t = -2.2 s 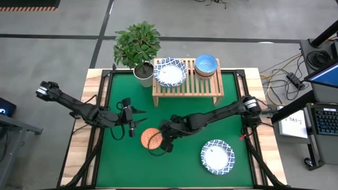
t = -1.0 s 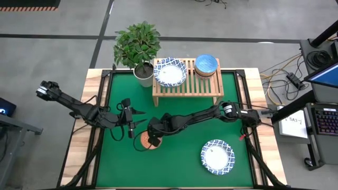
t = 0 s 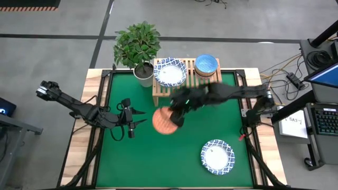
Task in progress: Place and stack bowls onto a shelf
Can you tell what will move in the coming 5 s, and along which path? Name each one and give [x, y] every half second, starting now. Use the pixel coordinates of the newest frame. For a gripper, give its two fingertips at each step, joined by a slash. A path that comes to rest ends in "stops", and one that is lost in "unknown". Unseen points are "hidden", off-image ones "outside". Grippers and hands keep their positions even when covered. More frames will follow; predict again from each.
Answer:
orange patterned bowl: [165, 120] [191, 72] [202, 58] [204, 60] [204, 61] stops
blue and white paper plate: [218, 157] [218, 157] [218, 157] [218, 157] [218, 157] [218, 157] [218, 157] [218, 157] [218, 157] [218, 157] [215, 150]
robot's right gripper: [168, 110]/[168, 110] [198, 62]/[198, 62] [211, 53]/[211, 53] [211, 56]/[212, 56] [213, 55]/[215, 54] [213, 61]/[214, 60] [204, 94]/[205, 92] [201, 122]/[202, 121] [199, 143]/[202, 141] [202, 159]/[206, 156] [199, 160]/[201, 157]

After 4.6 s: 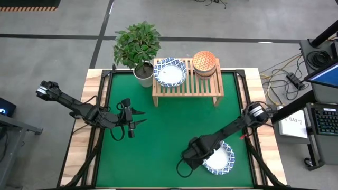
blue and white paper plate: [218, 157] [214, 148] [206, 146] [184, 131] [169, 98] [170, 72] [169, 67] stops
robot's right gripper: [201, 160]/[205, 157] [199, 159]/[200, 157] [199, 157]/[199, 157] [179, 151]/[179, 151] [166, 117]/[166, 117] [166, 87]/[166, 87] [168, 79]/[168, 79] [168, 80]/[169, 76] [155, 77]/[155, 77] [158, 80]/[158, 80] [153, 74]/[153, 74]

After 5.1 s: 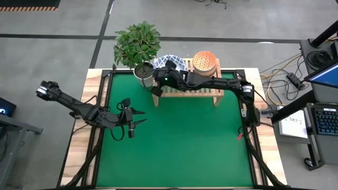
robot's left gripper: [146, 113]/[147, 119] [146, 115]/[146, 120] [145, 121]/[144, 127] [141, 115]/[141, 120] [136, 112]/[136, 112] [130, 103]/[130, 103] [135, 108]/[135, 108] [133, 100]/[133, 100] stops
robot's right gripper: [155, 74]/[155, 74] [156, 90]/[156, 90] [177, 109]/[177, 109] [198, 109]/[198, 109] [207, 106]/[207, 106] [210, 104]/[210, 104] [211, 107]/[211, 107] [213, 105]/[213, 105] stops

